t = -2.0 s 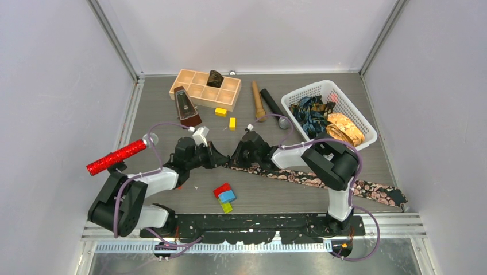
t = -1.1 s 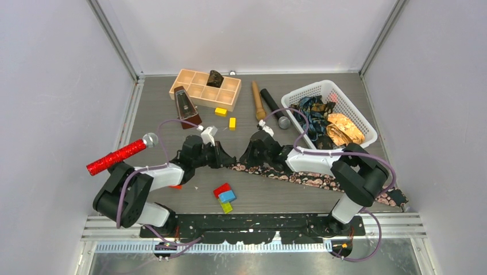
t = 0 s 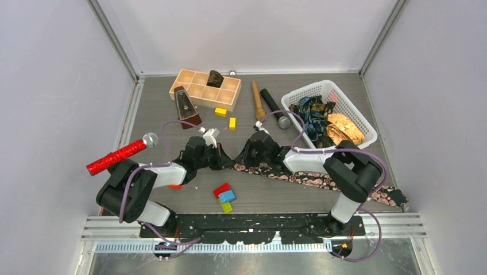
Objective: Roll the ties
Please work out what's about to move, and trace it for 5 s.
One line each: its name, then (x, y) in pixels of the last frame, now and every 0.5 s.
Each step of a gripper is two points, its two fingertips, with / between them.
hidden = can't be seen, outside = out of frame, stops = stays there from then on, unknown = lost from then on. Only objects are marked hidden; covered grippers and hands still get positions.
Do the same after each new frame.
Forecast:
robot's left gripper: (234, 162)/(235, 162) (233, 163)/(233, 163) (232, 161)/(235, 161) (225, 159)/(233, 159) (225, 162)/(231, 162) (221, 161)/(228, 160) stops

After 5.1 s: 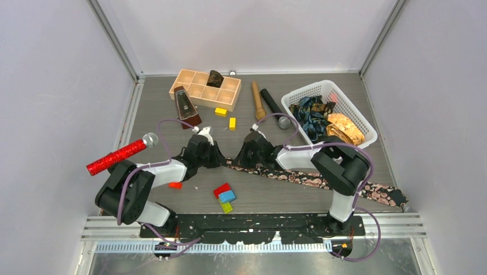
robot's left gripper: (223, 160)/(225, 160) (223, 160)/(225, 160) (223, 160)/(229, 159) (224, 159)/(231, 158) (226, 162)/(230, 161) (224, 167)/(226, 166) (224, 165)/(226, 165) (227, 164)/(229, 164) (232, 162)/(233, 162) (235, 162)/(237, 162) (238, 161)/(239, 161)
robot's right gripper: (233, 164)/(234, 164) (235, 164)/(236, 164) (237, 165)/(237, 165) (237, 165)/(237, 165) (237, 165)/(237, 165) (236, 165)/(237, 165) (236, 165)/(237, 165) (236, 165)/(237, 165) (236, 165)/(236, 165) (238, 164)/(239, 164) (244, 159)/(245, 159)

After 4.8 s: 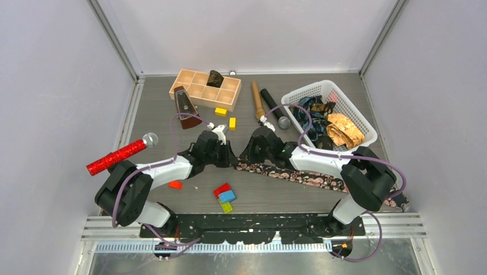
robot's right gripper: (241, 157)/(242, 157) (247, 162)/(247, 162) (244, 168)/(244, 168) (238, 167)/(238, 167) (240, 165)/(240, 165) (240, 162)/(240, 162) (238, 165)/(238, 165) (236, 164)/(236, 164) (242, 164)/(243, 164) (247, 164)/(248, 164) (249, 163)/(250, 163)

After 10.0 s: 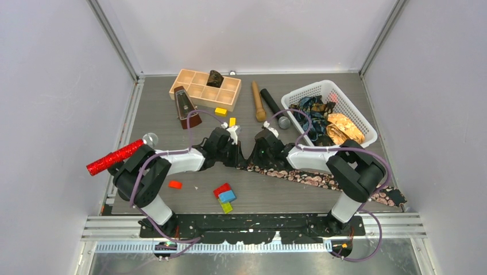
robot's left gripper: (246, 164)/(247, 164) (247, 160)/(248, 160) (231, 161)/(241, 160) (233, 163)/(243, 162) (238, 163)/(243, 162) (240, 163)/(242, 163) (239, 164)/(241, 164) (238, 162)/(240, 162) (237, 162)/(239, 161) stops
robot's right gripper: (248, 162)/(248, 162) (248, 162)/(248, 162) (248, 162)/(248, 162) (248, 162)/(248, 162) (248, 162)/(248, 162) (248, 159)/(249, 159) (253, 161)/(254, 162) (257, 165)/(257, 165) stops

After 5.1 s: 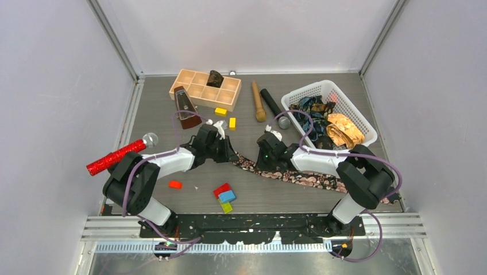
dark floral tie: (321, 181) (322, 180) (323, 180) (325, 179) (328, 180) (331, 180) (332, 180) (332, 180) (330, 180) (328, 180) (325, 179)
robot's left gripper: (235, 158)/(238, 158) (234, 156)/(237, 157) (227, 153)/(230, 154) (228, 150)/(230, 151) (231, 152)/(233, 154) (234, 152)/(238, 156) (237, 155)/(239, 157) (237, 156)/(243, 161) (241, 157)/(246, 160) (240, 156)/(246, 161) (235, 150)/(241, 153)
robot's right gripper: (256, 168)/(257, 168) (255, 162)/(258, 162) (264, 157)/(267, 158) (273, 156)/(276, 157) (279, 158)/(282, 159) (279, 158)/(283, 159) (280, 159)/(284, 160) (281, 159)/(284, 160) (281, 159)/(285, 160) (280, 160)/(284, 161) (269, 158)/(284, 161)

